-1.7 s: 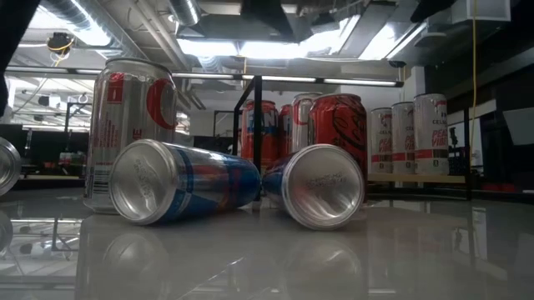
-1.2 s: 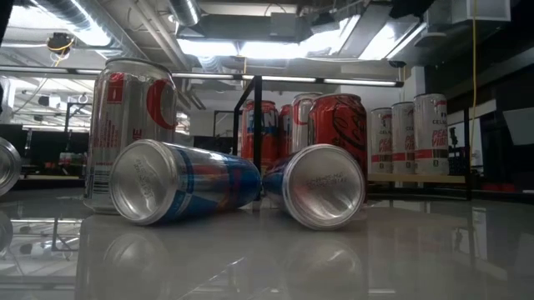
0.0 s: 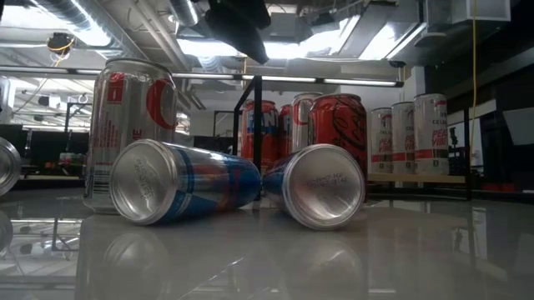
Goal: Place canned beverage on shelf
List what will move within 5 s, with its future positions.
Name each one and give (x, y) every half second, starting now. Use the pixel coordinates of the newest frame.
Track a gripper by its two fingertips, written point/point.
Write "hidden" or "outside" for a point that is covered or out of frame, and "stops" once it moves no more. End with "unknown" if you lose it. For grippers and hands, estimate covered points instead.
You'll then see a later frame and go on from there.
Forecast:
red Coke Zero can: (338, 149) (338, 149) (338, 149) (338, 149) (337, 149) (334, 149) (339, 141) (357, 122) (370, 110) (357, 124) (354, 130)
robot's left gripper: (266, 61)/(266, 29) (269, 60)/(270, 30) (270, 59)/(272, 28) (271, 57)/(273, 26) (271, 57)/(273, 26) (271, 57)/(274, 25) (270, 57)/(274, 24) (264, 33)/outside outside outside outside
robot's right gripper: outside (356, 27)/(345, 54) (340, 85)/(331, 99) (342, 92)/(330, 108) (340, 117)/(328, 128) (335, 126)/(326, 132) (336, 126)/(328, 132) (371, 98)/(358, 104) (372, 89)/(359, 92) (354, 97)/(345, 102) (353, 114)/(344, 117)

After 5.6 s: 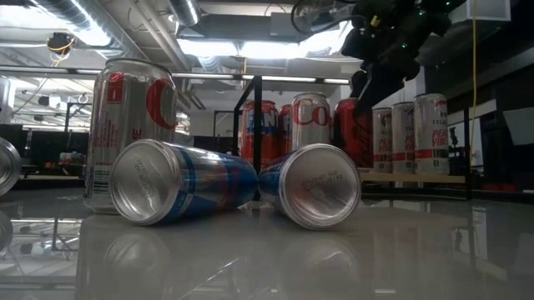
silver Diet Coke can: (131, 137) (131, 137) (131, 137) (131, 137) (131, 137) (133, 137) (137, 137) (145, 123) (230, 52) (271, 41) (289, 32)
blue and silver Red Bull can: (184, 182) (184, 182) (184, 182) (184, 182) (184, 182) (185, 182) (193, 182) (193, 182) (187, 182) (174, 181) (158, 180)
blue and silver Red Bull can: (310, 187) (310, 187) (310, 187) (310, 187) (310, 187) (312, 187) (321, 187) stops
robot's left gripper: outside outside (224, 6)/outside (136, 42)/(188, 4) (112, 79)/(177, 60) (107, 109)/(175, 97) (108, 117)/(172, 107) (111, 117)/(155, 109) (218, 48)/(239, 18) (240, 49)/(246, 26) (284, 31)/(284, 4)
robot's right gripper: (353, 114)/(343, 117) (353, 115)/(343, 117) (356, 94)/(345, 100) (361, 77)/(350, 85) (357, 69)/(346, 79) (357, 69)/(346, 79) (357, 69)/(346, 79) (357, 69)/(346, 79) (358, 69)/(347, 79) (365, 73)/(353, 83) (365, 72)/(353, 83)

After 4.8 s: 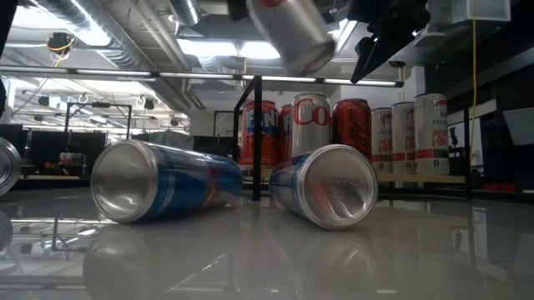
silver Diet Coke can: (290, 26) (288, 40) (285, 54) (284, 64) (282, 58) (256, 51) (202, 99) (161, 140) (165, 141) (169, 141) (171, 142)
blue and silver Red Bull can: (166, 181) (147, 180) (127, 179) (104, 178) (82, 177) (57, 177) (40, 176) stops
robot's left gripper: (277, 26)/outside (282, 43)/(278, 26) (280, 50)/(268, 40) (280, 59)/(267, 51) (279, 52)/(269, 38) (258, 38)/(236, 18) (218, 93)/(175, 78) (189, 129)/(131, 116) (201, 120)/(153, 106) (204, 110)/(169, 90) (195, 114)/(192, 90)
robot's right gripper: (365, 72)/(353, 83) (365, 72)/(353, 83) (364, 72)/(352, 82) (355, 59)/(342, 73) stops

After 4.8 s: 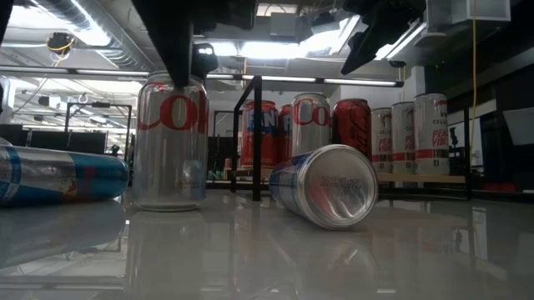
silver Diet Coke can: (171, 142) (169, 141) (165, 141) (165, 140) (174, 139) (194, 140) (196, 142) stops
robot's left gripper: (196, 113)/(184, 89) (174, 117)/(191, 95) (163, 114)/(191, 92) (160, 112)/(184, 93) (173, 109)/(191, 88) (200, 112)/(189, 90) (210, 117)/(197, 95) (224, 115)/(216, 92) (254, 67)/(252, 35) outside (186, 35)/(176, 10)
robot's right gripper: (356, 59)/(343, 74) (356, 59)/(343, 74) (356, 59)/(343, 74) (357, 59)/(343, 74) (357, 59)/(343, 74) (357, 59)/(343, 74) (357, 59)/(343, 74) (356, 59)/(343, 74) (346, 53)/(334, 68) (328, 24)/(323, 52) outside

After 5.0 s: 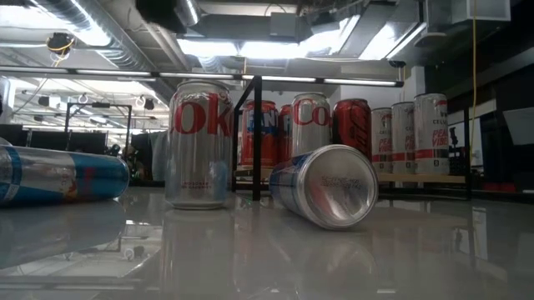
silver Diet Coke can: (199, 145) (199, 145) (199, 145) (199, 145) (199, 145) (199, 145) (203, 140) (216, 127) (228, 115) (280, 49) (322, 57)
robot's left gripper: (186, 35)/(176, 10) (168, 76)/(158, 59) (144, 106)/(131, 97) (129, 124)/(117, 118) (128, 124)/(115, 117) (128, 124)/(115, 117) (128, 124)/(115, 117) (128, 124)/(115, 117) (129, 123)/(117, 116) (132, 122)/(120, 114) (143, 118)/(133, 107)
robot's right gripper: outside outside/(227, 13) (209, 35)/(209, 71) (200, 68)/(206, 94) (199, 76)/(204, 100) (195, 94)/(203, 110) (192, 107)/(202, 122) (194, 112)/(202, 124) (224, 74)/(225, 94) outside/(272, 27) (335, 36)/(317, 55)

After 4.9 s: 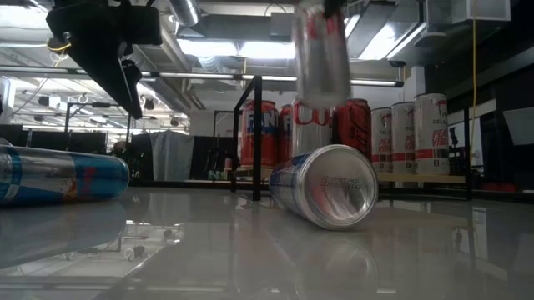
silver Diet Coke can: (322, 52) (323, 77) (290, 77) (289, 103) (285, 106) (281, 119) (280, 127) stops
robot's left gripper: (141, 119)/(131, 108) (145, 117)/(141, 107) (145, 117)/(142, 107) (148, 116)/(145, 105) (151, 114)/(148, 103) (153, 113)/(151, 101) stops
robot's right gripper: (323, 18)/(306, 39) (327, 46)/(314, 65) (299, 45)/(287, 60) (294, 76)/(282, 85) (289, 80)/(280, 87) (284, 95)/(274, 100) (283, 105)/(273, 107) (283, 107)/(272, 110) (285, 110)/(273, 112) (285, 113)/(274, 112) (286, 91)/(275, 93)

